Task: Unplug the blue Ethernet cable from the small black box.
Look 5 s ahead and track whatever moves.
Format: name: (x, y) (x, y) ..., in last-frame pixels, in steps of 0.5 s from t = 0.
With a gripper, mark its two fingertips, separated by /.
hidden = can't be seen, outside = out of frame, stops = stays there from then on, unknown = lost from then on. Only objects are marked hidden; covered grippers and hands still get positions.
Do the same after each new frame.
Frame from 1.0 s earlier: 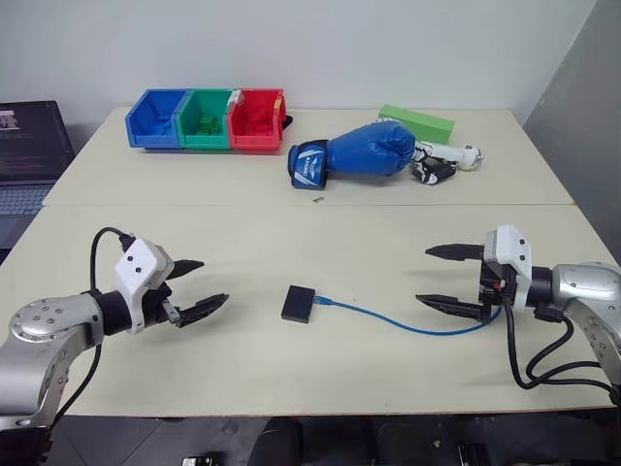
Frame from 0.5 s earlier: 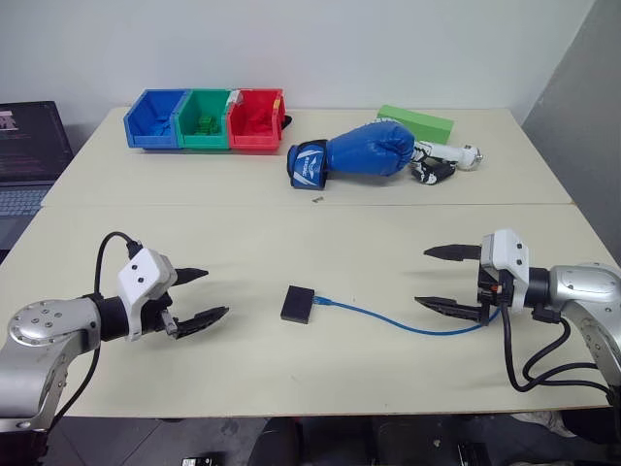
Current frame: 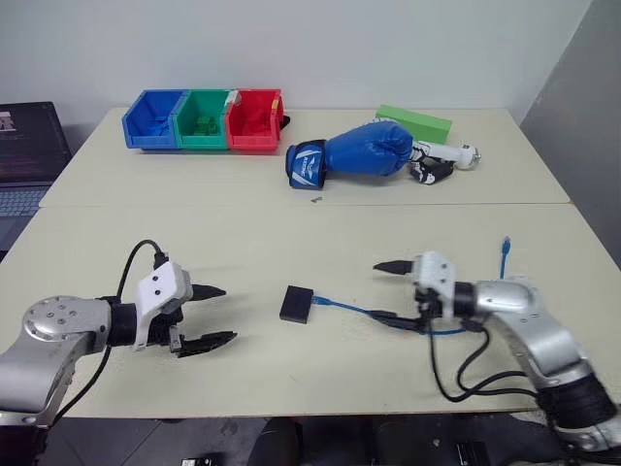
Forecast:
small black box: (297, 304) (297, 304) (297, 304) (299, 280) (294, 275) (290, 271) (288, 269) (286, 273) (296, 279) (304, 287) (304, 290)
blue Ethernet cable: (439, 331) (439, 331) (439, 331) (434, 314) (431, 306) (428, 302) (426, 300) (422, 302) (430, 311) (437, 317) (437, 319)
left gripper: (226, 292)/(237, 334) (238, 294)/(244, 337) (248, 295)/(252, 339) (258, 277)/(268, 310) (273, 267)/(282, 286) (284, 264)/(290, 275) (289, 264)/(293, 271) (288, 268)/(291, 275) (300, 273)/(302, 281) (310, 280)/(310, 290) (310, 283)/(310, 293)
right gripper: (373, 267)/(365, 313) (344, 282)/(337, 314) (326, 291)/(322, 309) (328, 267)/(327, 276) (324, 258)/(324, 265) (321, 252)/(321, 259) (320, 249)/(322, 262) (322, 251)/(325, 277) (330, 253)/(330, 281) (330, 264)/(327, 287) (324, 268)/(321, 290)

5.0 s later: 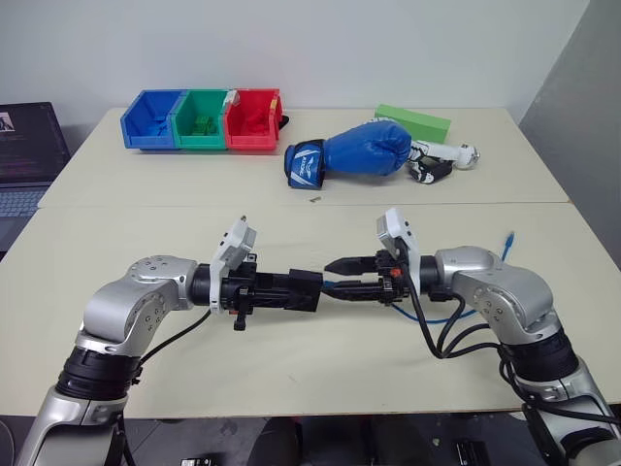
small black box: (304, 290) (300, 281) (303, 281) (302, 281) (301, 282) (301, 282) (282, 272) (279, 270) (248, 224) (215, 231) (209, 232)
blue Ethernet cable: (437, 319) (433, 312) (435, 312) (435, 312) (432, 304) (433, 303) (459, 319) (482, 305) stops
left gripper: (310, 283)/(310, 293) (305, 276)/(306, 285) (307, 277)/(309, 285) (307, 277)/(308, 285) (305, 278)/(307, 286) (306, 278)/(307, 286) (287, 267)/(290, 276) (284, 266)/(287, 275) (249, 219)/(257, 226) (211, 223)/(226, 232) (194, 242)/(226, 252)
right gripper: (324, 268)/(321, 290) (320, 263)/(316, 282) (320, 263)/(317, 283) (325, 262)/(321, 278) (324, 267)/(322, 274) (325, 267)/(323, 275) (365, 258)/(362, 263) (416, 217)/(412, 221) (401, 203)/(378, 228) (360, 212)/(339, 244) (361, 219)/(339, 251)

